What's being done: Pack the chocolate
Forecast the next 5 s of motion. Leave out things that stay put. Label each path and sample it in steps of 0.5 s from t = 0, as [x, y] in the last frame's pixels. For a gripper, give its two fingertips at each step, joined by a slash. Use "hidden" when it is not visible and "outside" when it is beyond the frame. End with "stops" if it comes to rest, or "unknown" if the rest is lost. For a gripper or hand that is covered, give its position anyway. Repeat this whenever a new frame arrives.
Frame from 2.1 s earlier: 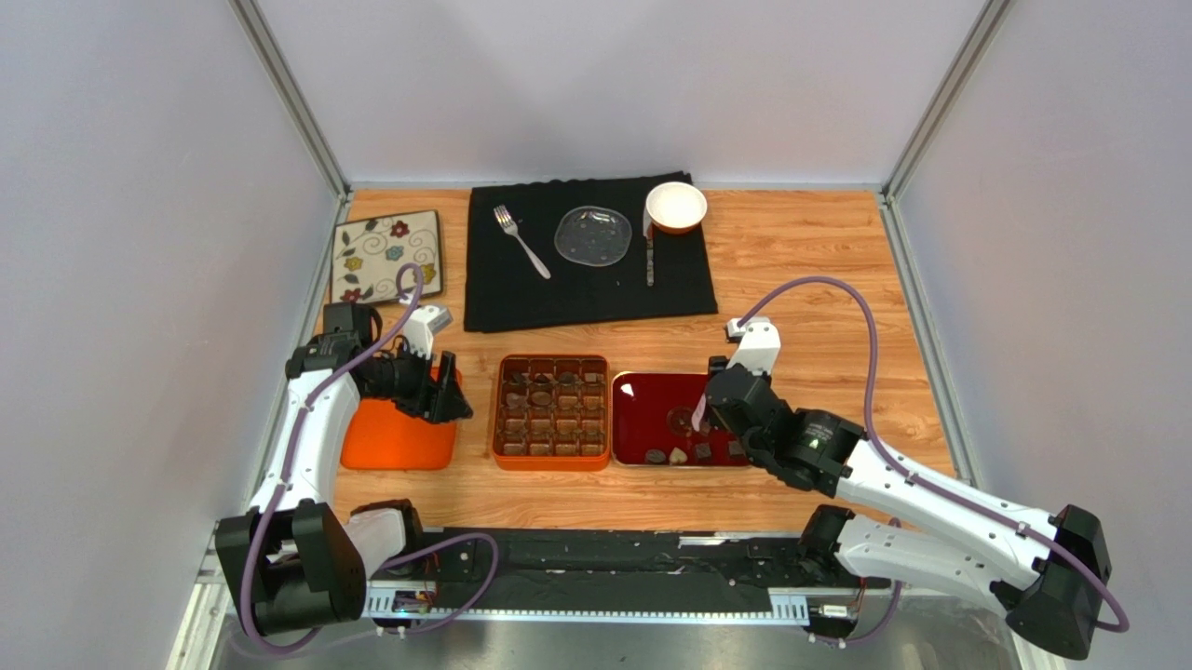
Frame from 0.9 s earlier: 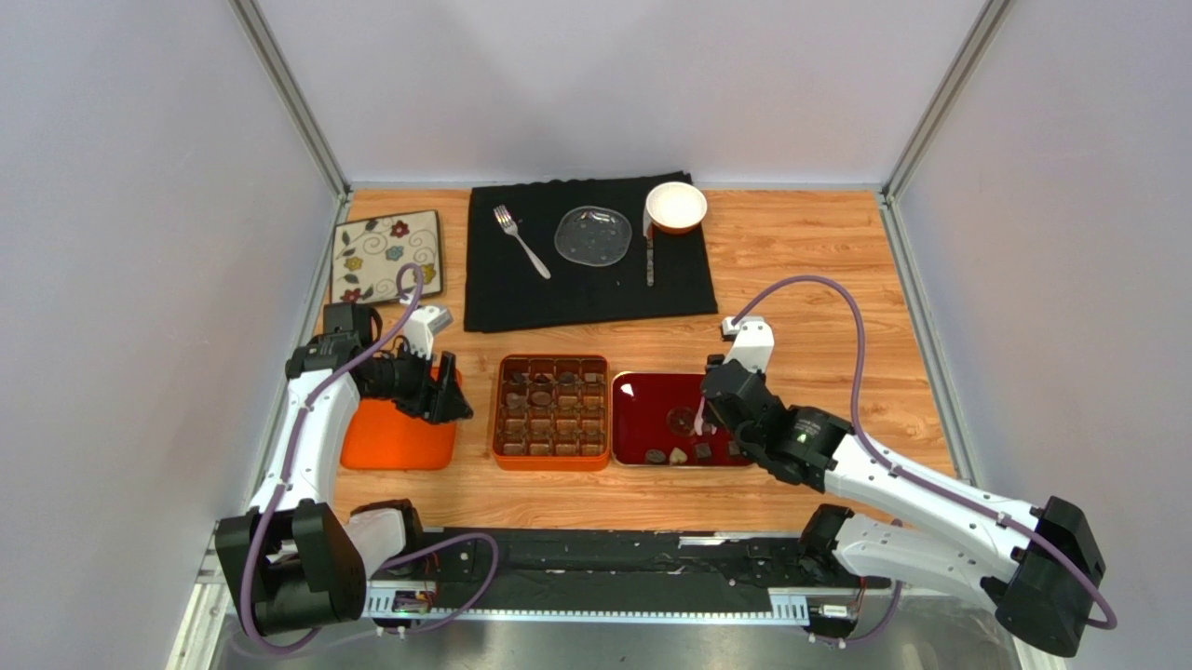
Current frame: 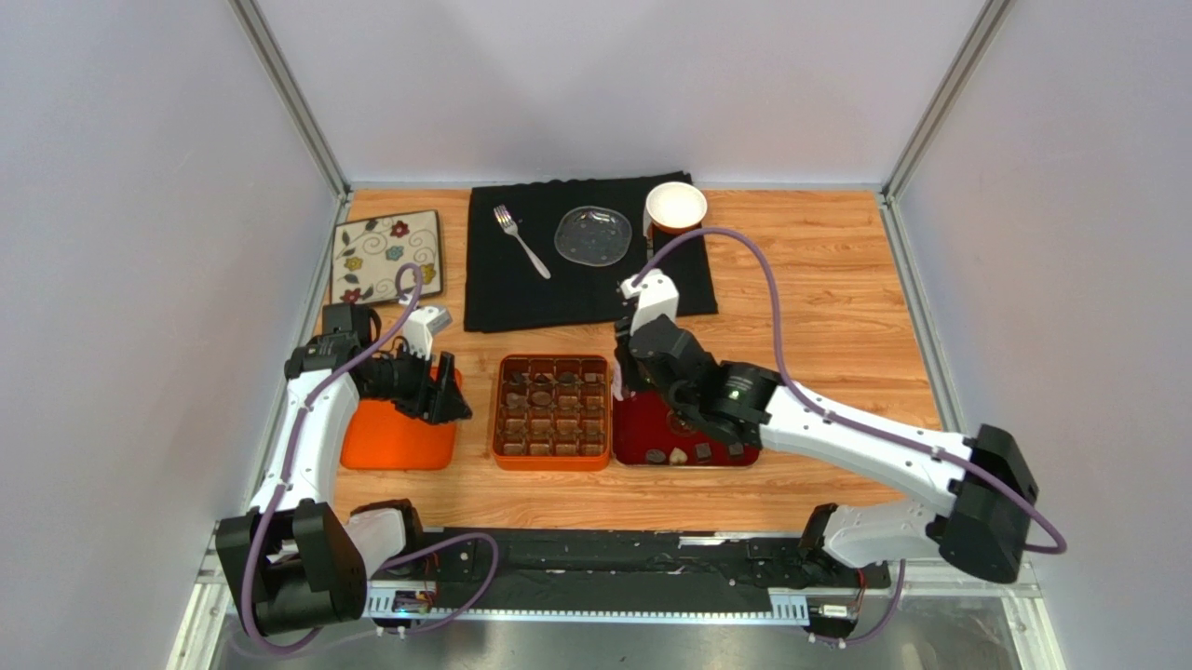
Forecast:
small dark chocolate: [624, 398] [578, 395] [567, 398] stops
small brown chocolate: hidden hidden hidden hidden hidden [732, 424] [732, 424] [732, 424] [732, 424] [729, 423] [687, 405]
robot's right gripper: [618, 352]/[629, 348] [567, 346]/[578, 341] [557, 355]/[567, 350] [554, 353]/[566, 347] [595, 344]/[608, 339] [703, 366]/[719, 364] [740, 380]/[756, 380] [738, 382]/[755, 382] [737, 383]/[753, 383] [733, 382]/[744, 381] [703, 359]/[714, 357]

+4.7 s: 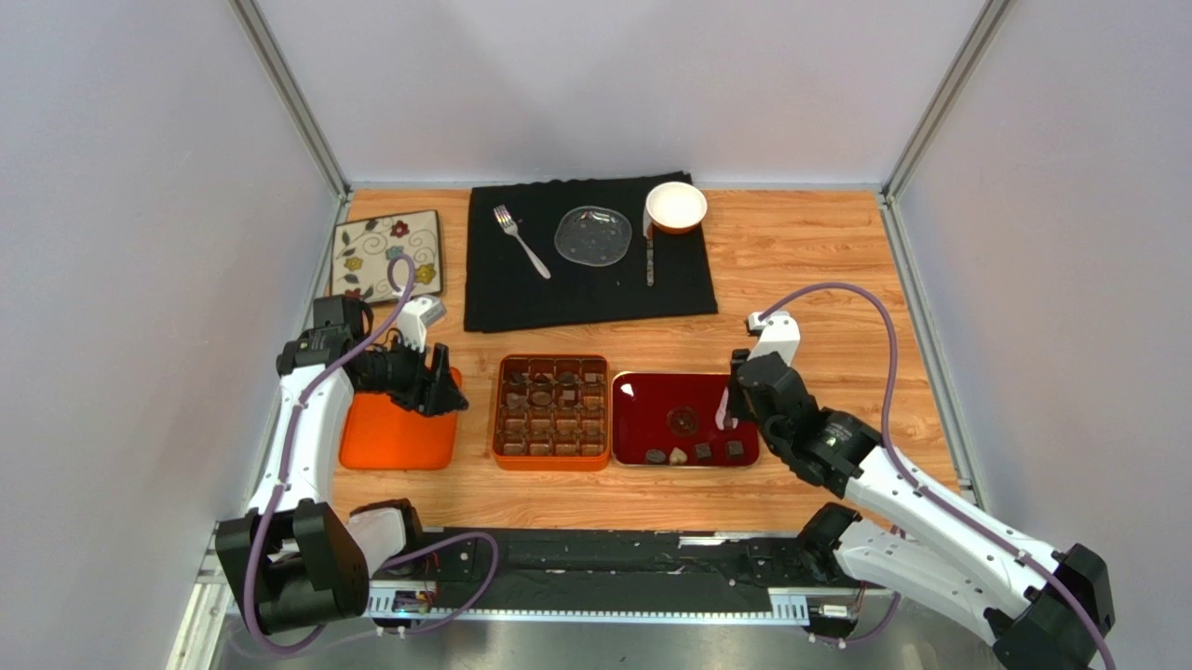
small brown chocolate: [728, 423] [656, 391] [604, 393] [591, 396] stops
robot's right gripper: [730, 380]/[741, 380] [656, 346]/[667, 343] [597, 349]/[607, 344] [581, 353]/[591, 348] [579, 354]/[591, 348] [598, 344]/[610, 339] [642, 386]/[653, 381] [649, 407]/[662, 401] [649, 412]/[664, 406] stops

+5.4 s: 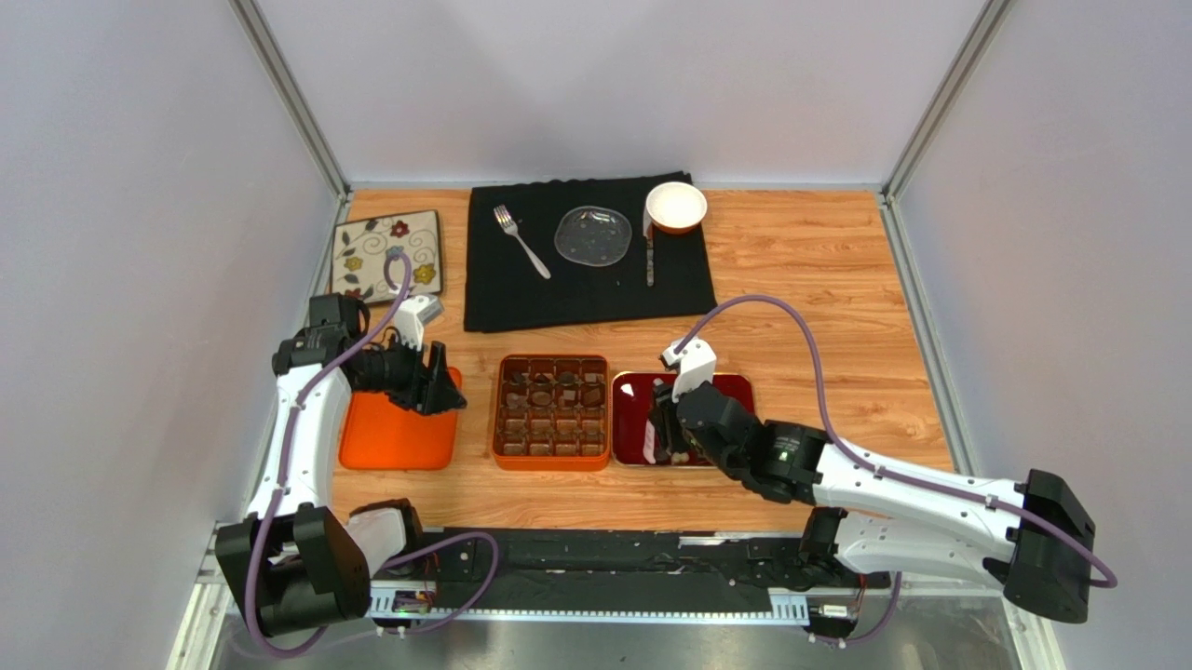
dark oval chocolate: [659, 456] [615, 432] [540, 420] [512, 424] stops
robot's right gripper: [650, 414]/[662, 409] [617, 401]/[628, 393] [527, 385]/[537, 376] [497, 392]/[506, 382] [494, 392]/[507, 380] [510, 387]/[522, 375] [610, 385]/[623, 377] [674, 408]/[689, 402] [683, 418]/[698, 413] stops

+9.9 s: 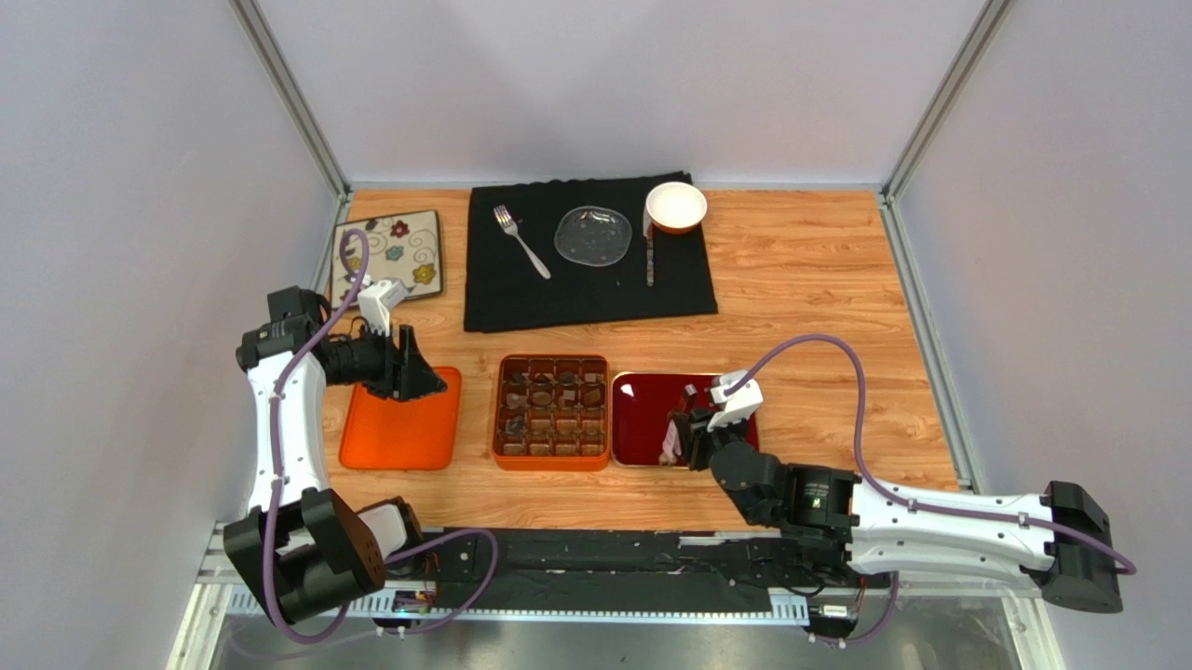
dark square chocolate: hidden hidden [702, 450] [702, 450] [702, 450] [702, 450] [674, 431] [596, 421] [539, 423] stops
robot's right gripper: [676, 416]/[687, 413] [680, 401]/[690, 398] [703, 410]/[722, 407] [706, 416]/[725, 414] [701, 413]/[719, 411] [701, 412]/[714, 410] [689, 396]/[700, 393] [573, 373]/[584, 366] [515, 382]/[525, 375] stops

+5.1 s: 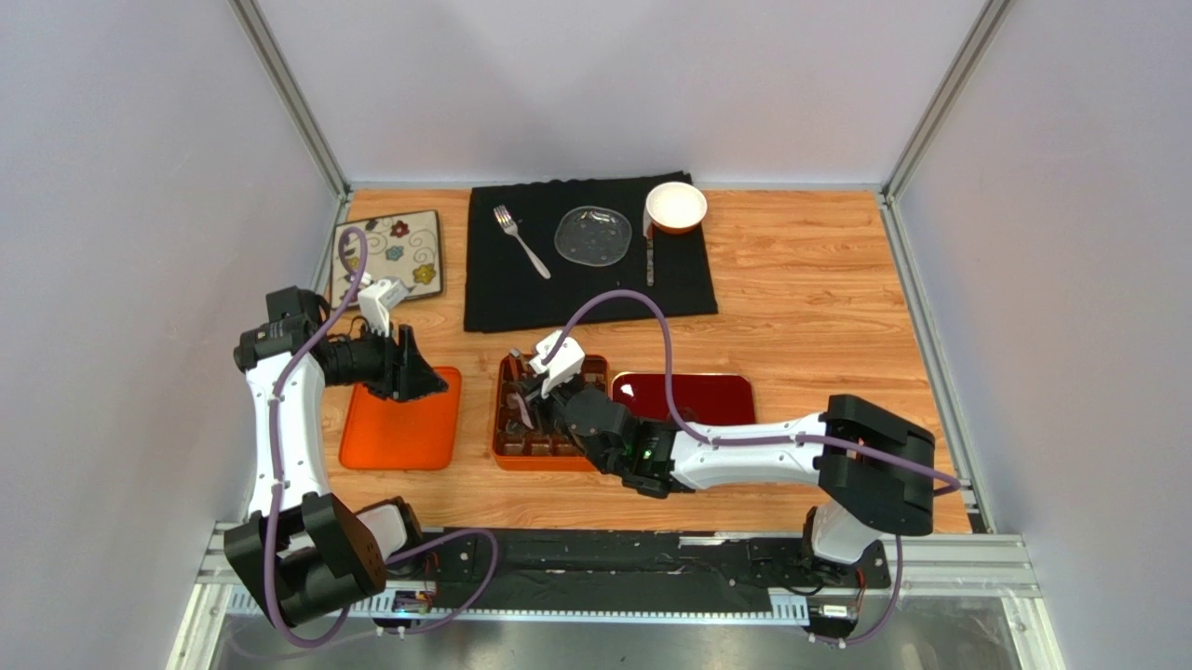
robot's right gripper: [517, 382]/[527, 375] [520, 383]/[531, 376] [521, 381]/[533, 373] [520, 380]/[533, 372] [524, 380]/[537, 372] [593, 367]/[608, 361] [693, 374]/[710, 372] [735, 391]/[754, 393] [742, 394]/[762, 396] [742, 398]/[761, 401] [739, 403]/[758, 406]

